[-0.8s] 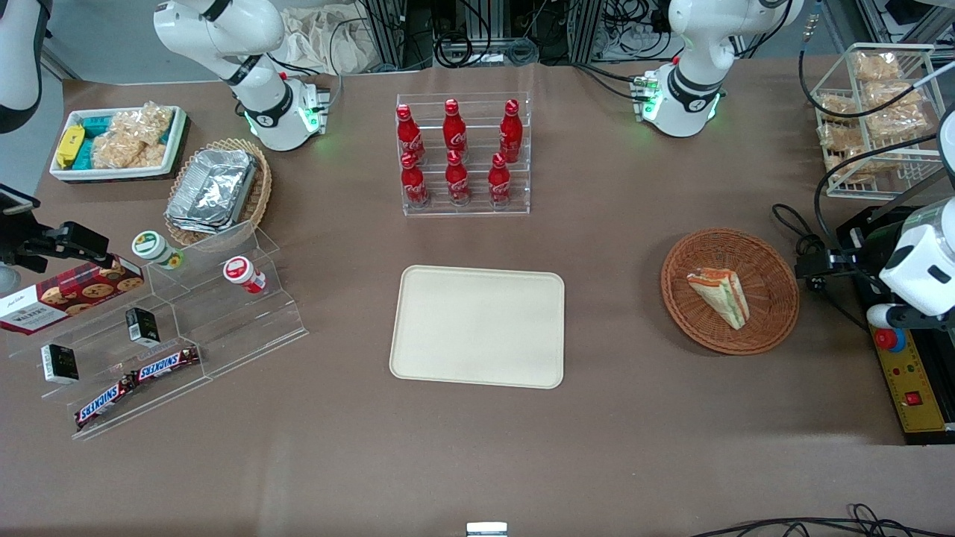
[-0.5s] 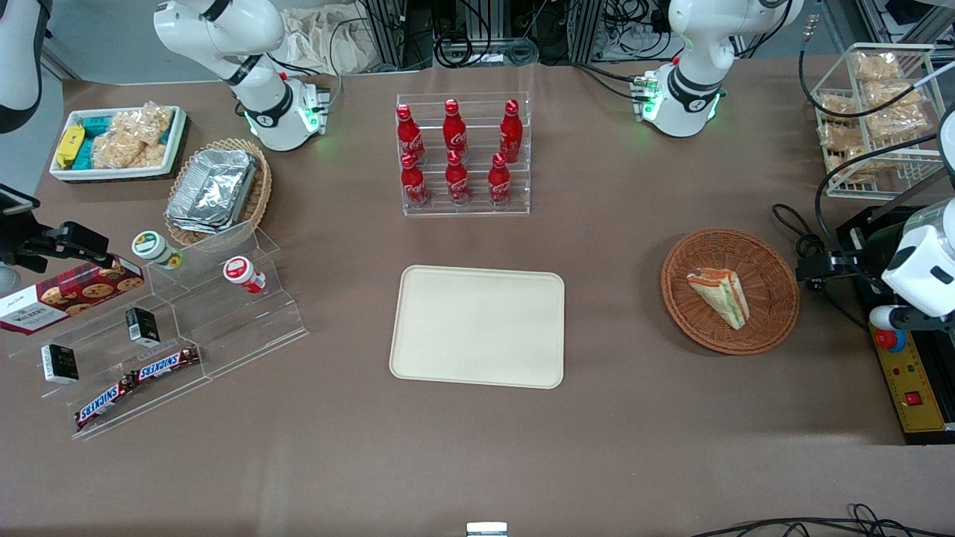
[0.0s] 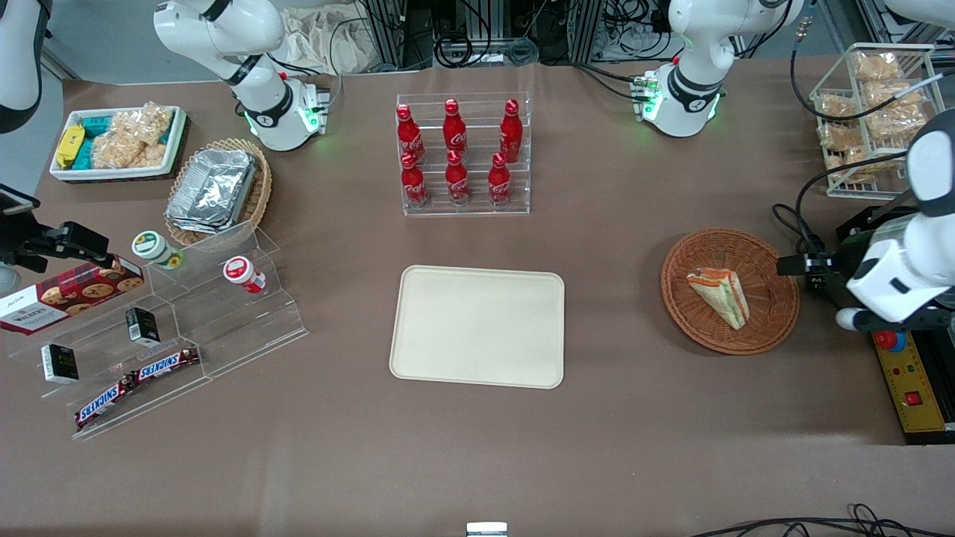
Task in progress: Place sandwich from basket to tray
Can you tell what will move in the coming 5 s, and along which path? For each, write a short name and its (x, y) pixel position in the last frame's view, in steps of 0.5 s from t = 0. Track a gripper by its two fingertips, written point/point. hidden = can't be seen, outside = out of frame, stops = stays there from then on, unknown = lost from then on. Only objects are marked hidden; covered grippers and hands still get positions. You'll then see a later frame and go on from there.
wrapped triangular sandwich: (721, 295) (721, 295) (721, 295) (721, 295) (726, 292) (743, 284) (729, 269) (614, 279) (555, 307) (542, 314) (534, 318)
gripper: (780, 273)/(832, 271) (748, 280)/(790, 264) (731, 304)/(761, 279) (722, 307)/(749, 282) (722, 300)/(736, 287) (745, 286)/(752, 280) (727, 264)/(734, 260) (604, 273)/(611, 272) (550, 301)/(557, 301) (533, 310)/(540, 311) (525, 312)/(549, 314)

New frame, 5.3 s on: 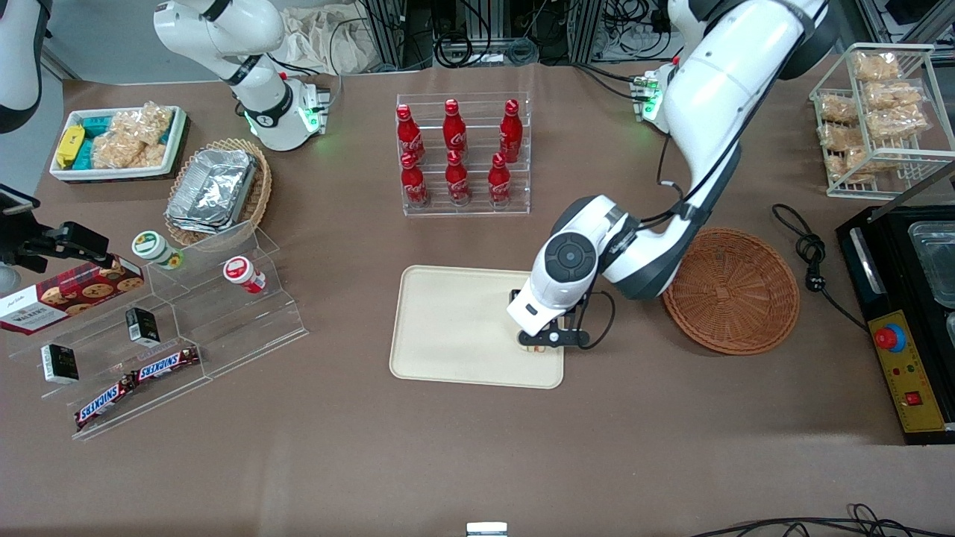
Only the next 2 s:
gripper: (525, 311)/(566, 310) (589, 297)/(638, 292) (690, 262)/(746, 259) (743, 246)/(804, 244) (775, 240)/(837, 236)

